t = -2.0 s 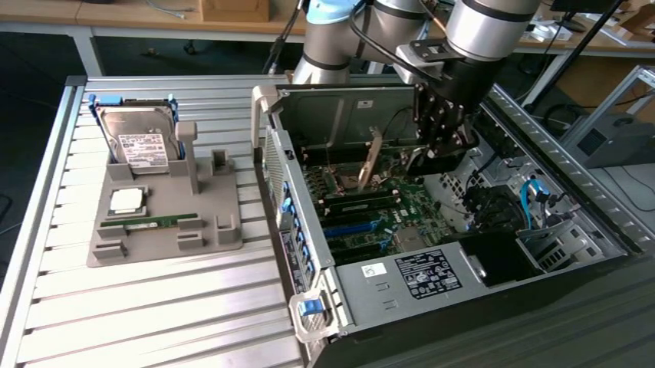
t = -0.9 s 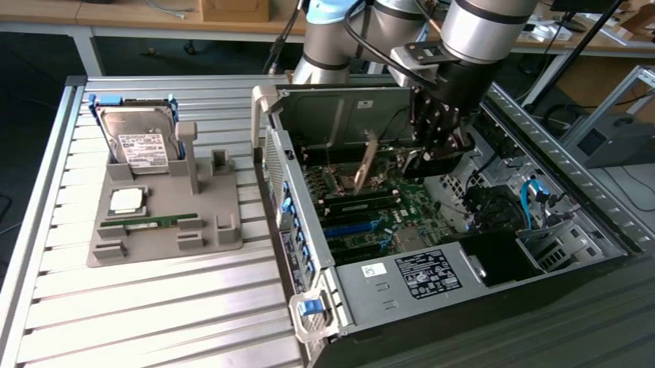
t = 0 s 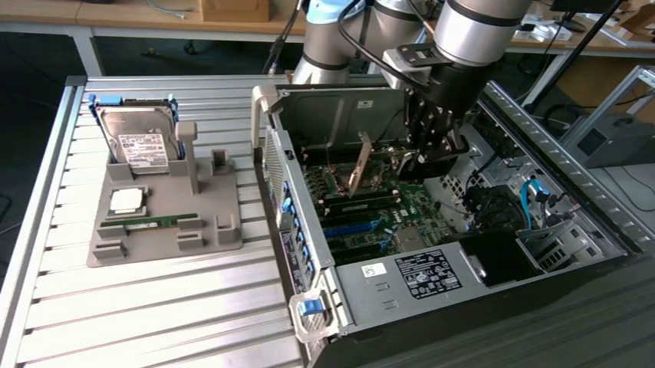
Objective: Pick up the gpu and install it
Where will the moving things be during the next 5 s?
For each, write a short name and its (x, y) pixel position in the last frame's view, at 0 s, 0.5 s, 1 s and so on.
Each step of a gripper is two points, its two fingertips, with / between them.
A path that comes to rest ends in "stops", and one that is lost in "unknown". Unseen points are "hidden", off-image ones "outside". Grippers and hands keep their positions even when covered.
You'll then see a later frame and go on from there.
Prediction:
black graphics card: (406, 164) (403, 166) (401, 167) (399, 168) (397, 170) (395, 172) (393, 174) (391, 176) (389, 177) (386, 180) (383, 182)
gripper: (410, 159)/(415, 167) (407, 160)/(412, 169) (405, 162)/(410, 170) (404, 163)/(408, 172) (402, 165)/(406, 173) (400, 167)/(404, 175) (398, 169)/(403, 178) (397, 171)/(401, 180) (395, 173)/(400, 182) (393, 175)/(398, 184) (391, 177)/(395, 186)

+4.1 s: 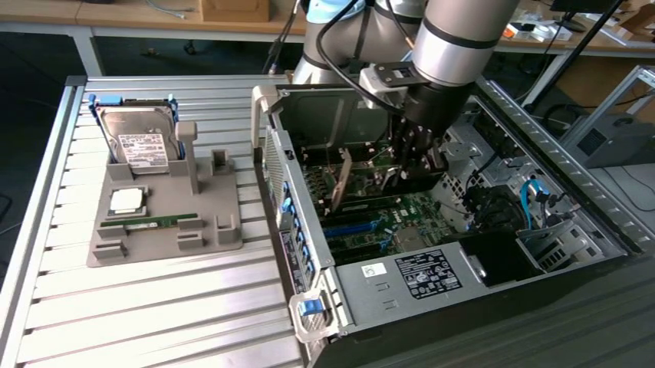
black graphics card: (389, 178) (386, 180) (383, 182) (379, 184) (376, 187) (374, 189) (371, 191) (369, 193) (367, 195) (365, 197) (362, 199)
gripper: (395, 173)/(399, 182) (393, 175)/(397, 184) (390, 177)/(394, 186) (385, 180)/(389, 189) (383, 181)/(387, 190) (381, 183)/(385, 192) (379, 185)/(383, 194) (375, 187)/(379, 196) (372, 188)/(375, 197) (370, 189)/(373, 198) (367, 192)/(371, 201)

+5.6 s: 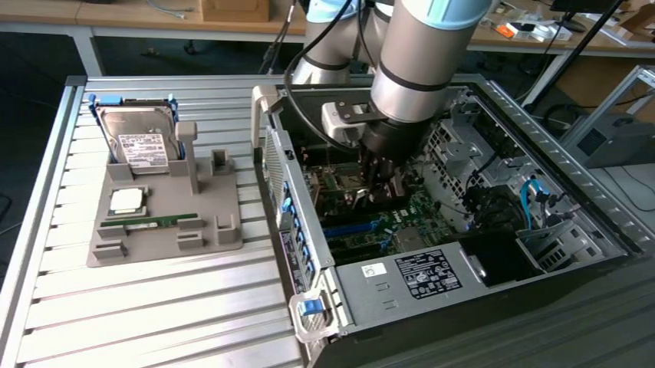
black graphics card: (360, 201) (360, 204) (359, 206) (359, 208) (358, 209) (358, 211) stops
gripper: (366, 195)/(369, 204) (364, 198)/(368, 207) (361, 201)/(365, 210) (361, 204)/(364, 213) (359, 205)/(363, 214) stops

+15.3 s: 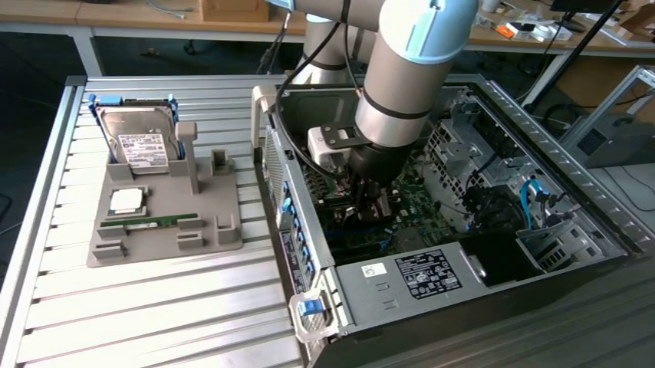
gripper: (352, 212)/(356, 221) (352, 212)/(356, 221) (352, 212)/(356, 221) (352, 212)/(356, 221) (352, 213)/(355, 222) (352, 213)/(355, 223) (351, 213)/(355, 223) (350, 209)/(357, 226) (353, 200)/(360, 217) (355, 194)/(362, 211) (356, 195)/(361, 208)

